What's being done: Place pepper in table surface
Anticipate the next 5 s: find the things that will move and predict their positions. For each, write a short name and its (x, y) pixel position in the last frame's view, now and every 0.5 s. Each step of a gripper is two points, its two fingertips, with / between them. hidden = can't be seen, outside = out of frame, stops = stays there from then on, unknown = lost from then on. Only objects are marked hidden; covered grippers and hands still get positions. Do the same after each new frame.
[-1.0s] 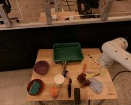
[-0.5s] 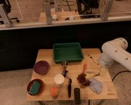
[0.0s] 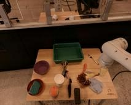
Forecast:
robot's right gripper: (101, 76)/(97, 61) (101, 76)/(97, 61) (101, 76)/(97, 61) (101, 76)/(97, 61) (101, 72)/(94, 58) (99, 69)/(87, 60) (93, 66)/(80, 60) (92, 65)/(79, 61) (92, 66)/(79, 63) (92, 67)/(79, 65) (91, 68)/(79, 65)

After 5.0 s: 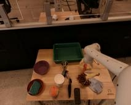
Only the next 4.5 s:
red chili pepper: (85, 68) (85, 68) (85, 68) (85, 67) (86, 66) (87, 66) (83, 65) (80, 63) (83, 63) (87, 64)
robot's right gripper: (91, 68)/(79, 65) (89, 68)/(80, 66) (85, 68)/(83, 67) (86, 65)/(85, 65) (88, 61)/(87, 61) (89, 62)/(87, 61) (84, 63)/(83, 62) (82, 61)/(79, 59) (88, 63)/(79, 59) (92, 64)/(83, 60)

